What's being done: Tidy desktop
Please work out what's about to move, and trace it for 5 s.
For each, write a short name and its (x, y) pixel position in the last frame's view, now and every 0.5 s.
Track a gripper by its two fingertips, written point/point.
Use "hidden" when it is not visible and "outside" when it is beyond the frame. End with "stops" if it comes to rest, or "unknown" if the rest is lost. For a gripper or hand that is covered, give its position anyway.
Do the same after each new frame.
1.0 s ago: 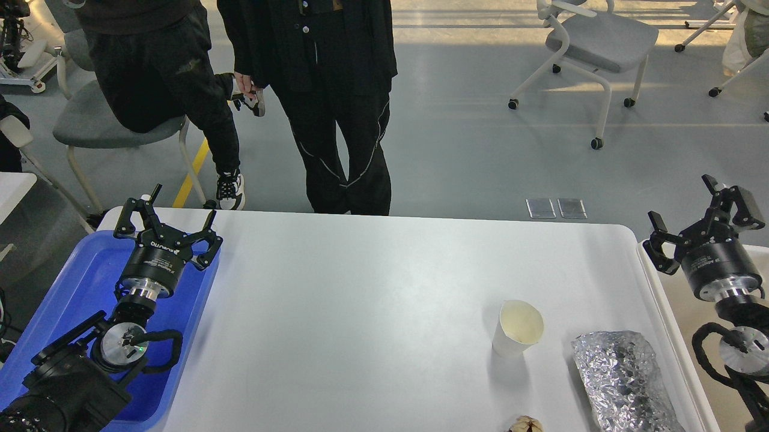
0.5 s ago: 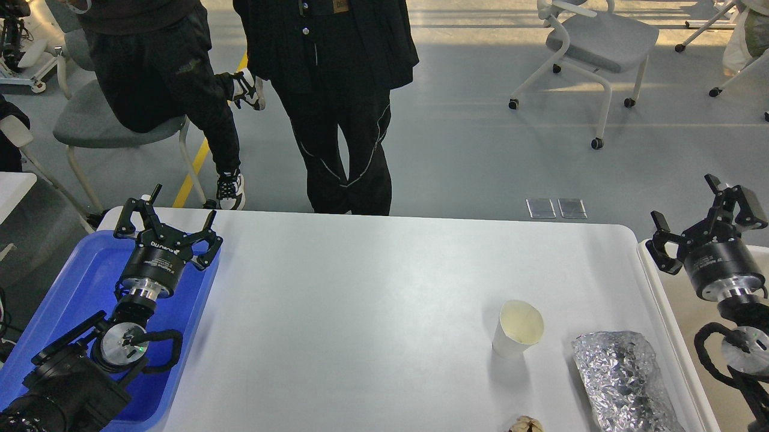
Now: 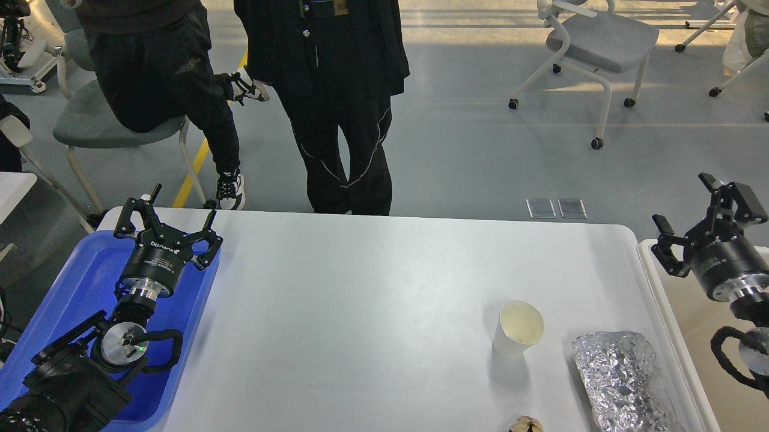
white paper cup: (518, 328) (518, 328) (518, 328) (518, 328) (518, 328) (518, 328) (518, 327) (533, 299) (561, 261) (590, 223) (624, 209)
robot's right gripper: (717, 174)/(670, 210) (717, 174)/(672, 212) (681, 127)/(661, 176) (568, 198)/(596, 218) (522, 285)/(559, 280) (509, 311)/(540, 305) (520, 306)/(520, 306) (521, 298)/(521, 298) (554, 249)/(554, 249) (599, 197)/(599, 197) (626, 183)/(626, 183)

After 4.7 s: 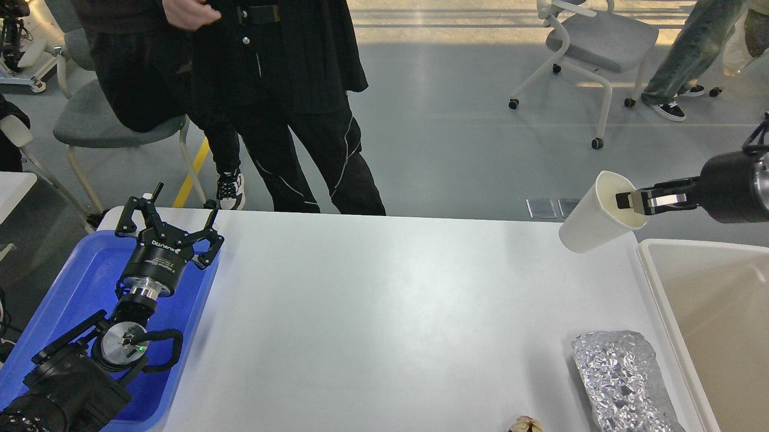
white paper cup: (602, 212) (637, 207) (675, 203) (727, 221) (746, 265) (764, 311) (761, 345) (757, 352) hidden hidden hidden
robot's right gripper: (609, 189)/(609, 189) (640, 187)/(640, 187) (697, 183)/(697, 183) outside outside outside outside outside outside outside outside

